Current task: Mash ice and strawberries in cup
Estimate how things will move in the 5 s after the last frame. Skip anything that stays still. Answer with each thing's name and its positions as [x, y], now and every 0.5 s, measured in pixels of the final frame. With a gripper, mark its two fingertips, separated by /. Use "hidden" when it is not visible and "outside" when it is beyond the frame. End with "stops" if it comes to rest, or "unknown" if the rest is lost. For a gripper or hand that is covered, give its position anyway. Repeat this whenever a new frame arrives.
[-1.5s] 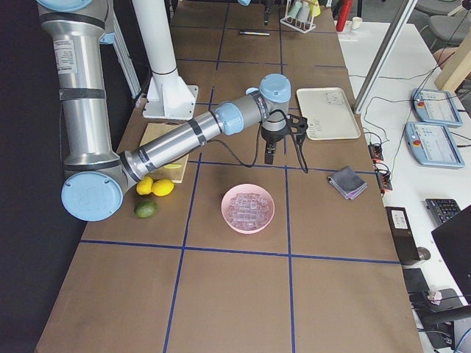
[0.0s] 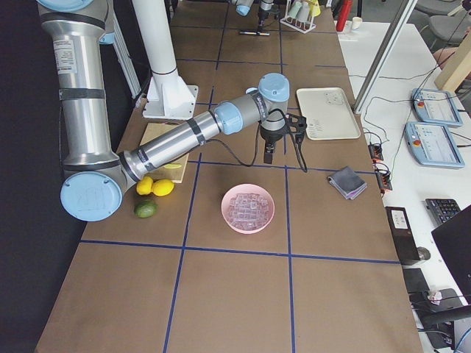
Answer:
metal muddler rod: [255, 33] [257, 32] [260, 32] [262, 33] [260, 44] [258, 55] [258, 62] [259, 69] [258, 74] [257, 78] [255, 82]
robot's left gripper: [257, 33]/[256, 38] [256, 35]/[256, 37] [258, 35]/[258, 37] [266, 32]/[265, 33] [264, 40]/[262, 41] [262, 55]/[258, 56] [260, 60]/[257, 62] [262, 67]/[259, 69] [262, 73]/[259, 76] [259, 78]/[256, 81] [258, 79]/[255, 82]

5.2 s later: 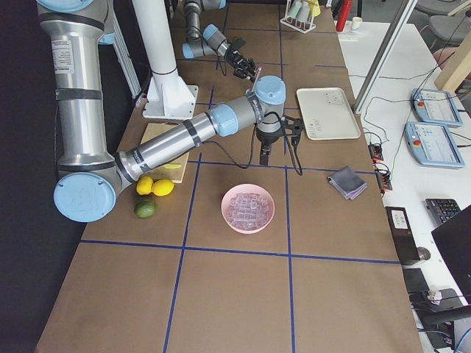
metal muddler rod: [255, 83] [262, 70] [269, 58] [276, 45] [271, 33] [263, 24] [260, 26] [257, 29] stops
robot's left gripper: [258, 79]/[254, 82] [255, 66]/[251, 69] [266, 52]/[262, 55] [279, 44]/[277, 47] [275, 32]/[273, 35] [265, 24]/[264, 27] [258, 26]/[258, 30] [259, 30]/[258, 33] stops

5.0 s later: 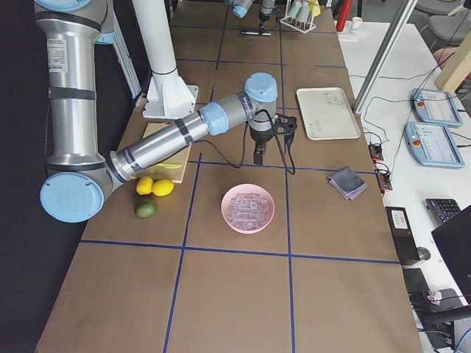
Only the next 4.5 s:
robot's left gripper: [259, 27]/[258, 36] [266, 11]/[263, 18] outside/[266, 2] outside outside stops
robot's right gripper: [264, 142]/[260, 163] [262, 159]/[261, 181] [253, 180]/[254, 205] [252, 187]/[252, 211] [252, 202]/[253, 227] [258, 210]/[259, 236] stops

